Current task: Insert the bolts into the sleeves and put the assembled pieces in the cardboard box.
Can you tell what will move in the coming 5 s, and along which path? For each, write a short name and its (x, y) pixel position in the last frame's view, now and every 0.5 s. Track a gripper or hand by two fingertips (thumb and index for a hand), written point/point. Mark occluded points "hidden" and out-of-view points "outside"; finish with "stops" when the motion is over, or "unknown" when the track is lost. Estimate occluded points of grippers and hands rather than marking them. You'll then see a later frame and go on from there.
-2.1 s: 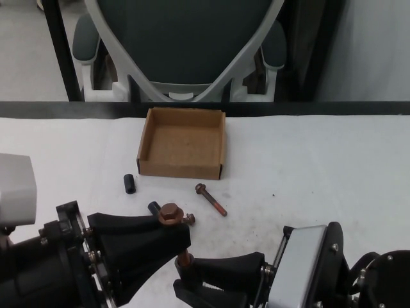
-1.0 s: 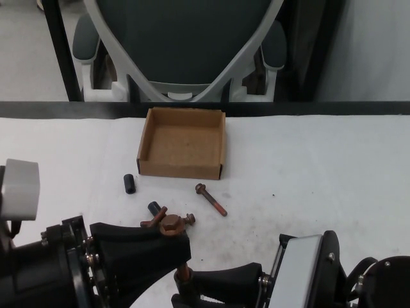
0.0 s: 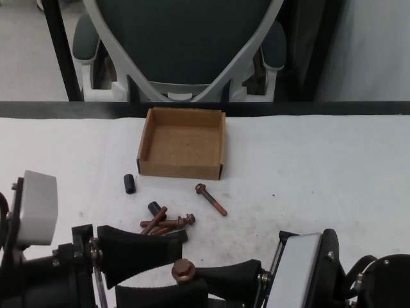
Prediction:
rusty bolt: (187, 286) (186, 280) (202, 232) (204, 195) (196, 164) (197, 145) (201, 142) (202, 147) (203, 154) (203, 159) (203, 159)
black sleeve: (188, 286) (184, 277) (200, 230) (200, 192) (192, 161) hidden hidden hidden hidden (204, 160) (204, 160)
robot's left gripper: (177, 249)/(199, 295) (142, 207)/(177, 237) (150, 235)/(151, 236) (147, 246)/(148, 246) (144, 262)/(144, 263) stops
robot's right gripper: (179, 296)/(190, 276) (182, 292)/(193, 273) (205, 267)/(217, 254) (208, 186)/(221, 177) (191, 170)/(203, 164) (185, 142)/(196, 140) (196, 143)/(207, 141) (201, 146)/(211, 145) (202, 158)/(216, 157) (200, 150)/(215, 149) (207, 152)/(216, 151)

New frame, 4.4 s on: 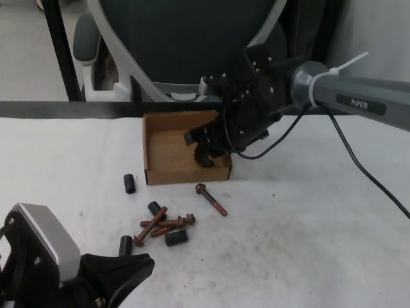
robot's left gripper: (145, 263)/(146, 264) (145, 263)/(146, 264) (145, 264)/(146, 265) (144, 269)/(145, 270) (137, 262)/(138, 263) (125, 256)/(131, 262) (111, 251)/(131, 265) stops
robot's right gripper: (201, 154)/(216, 153) (203, 146)/(218, 144) (201, 148)/(201, 148) (218, 150)/(218, 149) (225, 188)/(225, 188) (218, 193)/(236, 182) (205, 205)/(221, 195) (208, 202)/(225, 190) (211, 196)/(227, 185) (206, 201)/(222, 191) (212, 196)/(216, 193)

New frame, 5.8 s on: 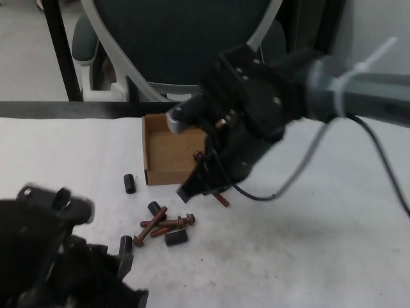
rusty bolt: (213, 191) (223, 231) (212, 277) (208, 286) (208, 286) (214, 296) (219, 307) (216, 307) (217, 305) (234, 294) (249, 281)
black sleeve: (126, 248) (126, 248) (126, 248) (124, 250) (120, 248) (118, 248) (120, 252) (121, 254) (121, 255) (121, 256) hidden
black sleeve: (129, 184) (129, 184) (129, 184) (129, 184) (129, 184) (136, 181) hidden hidden hidden hidden (89, 212)
human hand: outside outside outside outside (102, 191)/(110, 163) (138, 190)/(138, 165) outside outside outside outside outside
robot's left gripper: (103, 252)/(128, 262) (109, 261)/(133, 267) (118, 240)/(141, 245) (105, 252)/(128, 256) (112, 240)/(134, 244) (120, 243)/(132, 246) (121, 249)/(138, 253) (119, 252)/(140, 257) (118, 258)/(134, 262) (128, 262)/(140, 266) (164, 284)/(176, 296)
robot's right gripper: (205, 187)/(210, 183) (222, 233)/(227, 228) (206, 283)/(211, 277) (202, 287)/(207, 280) (202, 288)/(207, 281) (210, 301)/(215, 294) outside/(218, 303) outside/(214, 301) outside/(212, 305) (225, 294)/(231, 287) (261, 285)/(266, 278)

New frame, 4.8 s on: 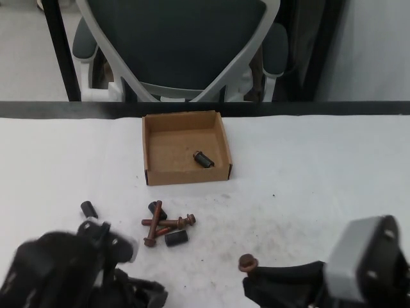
rusty bolt: (257, 283) (237, 278) (217, 273) (204, 265) (200, 252) (198, 247) (197, 238) (196, 236) (196, 240) (200, 255) (194, 258)
black sleeve: hidden hidden hidden (203, 304) (204, 295) (203, 288) (201, 274) (198, 265) (197, 262) hidden (186, 248)
robot's left gripper: (148, 291)/(160, 299) (197, 291)/outside (201, 288)/outside (201, 283)/(212, 303) (199, 283)/(210, 301) (200, 280)/(212, 297) (196, 265)/(208, 281) (184, 250)/(198, 264) (189, 252)/(202, 268) (193, 255)/(205, 274) (194, 264)/(207, 282)
robot's right gripper: (249, 283)/(255, 276) (254, 279)/(259, 271) (238, 271)/(243, 261) (183, 263)/(189, 254) (189, 251)/(195, 242) (192, 245)/(198, 236) (191, 240)/(197, 231) (190, 233)/(196, 225) (187, 241)/(193, 233) (183, 256)/(193, 240) (208, 286)/(225, 259)

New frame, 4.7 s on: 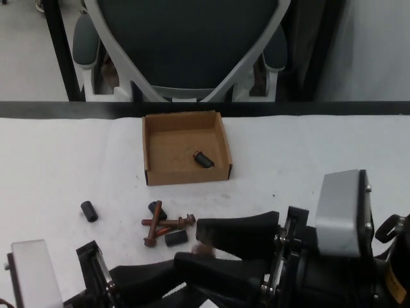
rusty bolt: (204, 268) (188, 252) (202, 219) (172, 163) (165, 139) (174, 135) (174, 146) (173, 157) (173, 162) stops
black sleeve: hidden (186, 248) (205, 214) (175, 158) hidden hidden hidden (173, 162) stops
robot's left gripper: (196, 262)/(208, 281) (182, 241)/(197, 256) (198, 210)/(213, 219) (151, 145)/(166, 150) (169, 144)/(181, 148) (175, 125)/(187, 128) (169, 150)/(179, 153) (166, 151)/(178, 155) (151, 146)/(175, 150) (90, 183)/(116, 183) (79, 203)/(108, 199)
robot's right gripper: (179, 272)/(202, 238) outside/(261, 289) outside outside outside outside outside outside outside outside/(210, 290) (186, 299)/(205, 280)

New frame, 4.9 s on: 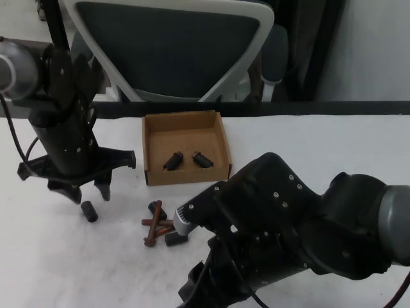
black sleeve: (89, 212) (89, 212) (90, 211) (91, 210) (97, 189) (117, 205) (119, 232) (116, 233) (116, 232) (116, 234) (119, 237)
rusty bolt: (154, 224) (154, 224) (154, 224) (154, 224) (154, 224) (154, 224) (154, 224) (142, 227) stops
rusty bolt: (163, 223) (163, 223) (163, 223) (163, 223) (163, 223) (163, 223) (163, 223) (161, 219) (195, 217) hidden (207, 216)
rusty bolt: (174, 226) (174, 226) (174, 226) (174, 226) (174, 226) (174, 226) (174, 226) hidden (166, 214) stops
black sleeve: (157, 211) (157, 211) (157, 211) (157, 211) (157, 211) (157, 211) (157, 211) hidden (163, 200) stops
robot's left gripper: (82, 198)/(110, 195) (78, 207)/(107, 202) (86, 215)/(113, 209) (89, 209)/(102, 207) (101, 205)/(113, 205) (115, 201)/(128, 204) (113, 230)/(128, 241) (113, 223)/(129, 235) (113, 222)/(129, 235) (114, 225)/(129, 238) (117, 227)/(132, 241)
robot's right gripper: (185, 298)/(205, 280) (195, 267)/(214, 248) (205, 257)/(222, 237) (204, 247)/(221, 227) (188, 231)/(206, 212) (183, 246)/(199, 227) (166, 216)/(181, 197) (169, 236)/(182, 217) (187, 222)/(188, 221) (212, 236)/(212, 236) (201, 219)/(208, 207)

